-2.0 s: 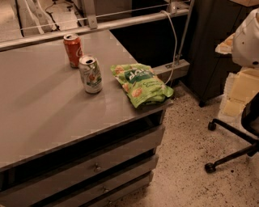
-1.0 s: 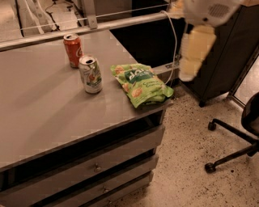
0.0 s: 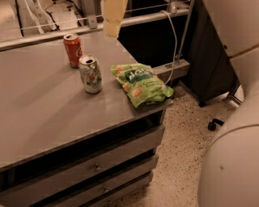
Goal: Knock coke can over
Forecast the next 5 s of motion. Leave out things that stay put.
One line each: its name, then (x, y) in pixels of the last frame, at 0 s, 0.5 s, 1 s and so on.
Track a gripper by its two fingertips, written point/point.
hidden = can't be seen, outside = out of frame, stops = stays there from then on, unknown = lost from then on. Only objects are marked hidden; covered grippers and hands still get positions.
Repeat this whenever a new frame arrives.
robot gripper: (111, 40)/(111, 0) (115, 38)/(116, 0) (118, 37)/(120, 0) (115, 37)/(120, 0) (99, 40)/(111, 2) (90, 41)/(104, 3) (81, 45)/(96, 7) (76, 48)/(91, 12) (68, 51)/(83, 17) (64, 54)/(79, 21) (63, 57)/(78, 25)

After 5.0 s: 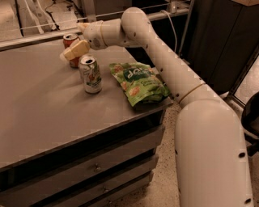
red coke can: (74, 51) (74, 51) (74, 51) (71, 52) (69, 49) (70, 44) (75, 38) (84, 37) (93, 38) (95, 45) (95, 51)
robot gripper: (63, 57)/(78, 25) (60, 61)/(75, 32) (61, 57)/(73, 34) (61, 51)/(68, 40) (59, 49)/(65, 37) (59, 45)/(64, 34) (64, 42)/(68, 30) (73, 41)/(76, 29) (84, 44)/(86, 31) (87, 52)/(89, 39) (89, 57)/(89, 43)

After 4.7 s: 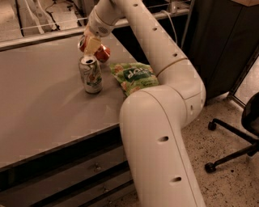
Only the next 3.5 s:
red coke can: (94, 49) (96, 52) (95, 52) (93, 52) (91, 55) stops
robot gripper: (87, 55)/(89, 42) (90, 58)/(90, 44) (90, 58)/(90, 45) (89, 60)/(88, 43) (89, 65)/(86, 39) (98, 61)/(98, 23) (106, 62)/(110, 22) (110, 63)/(116, 24)

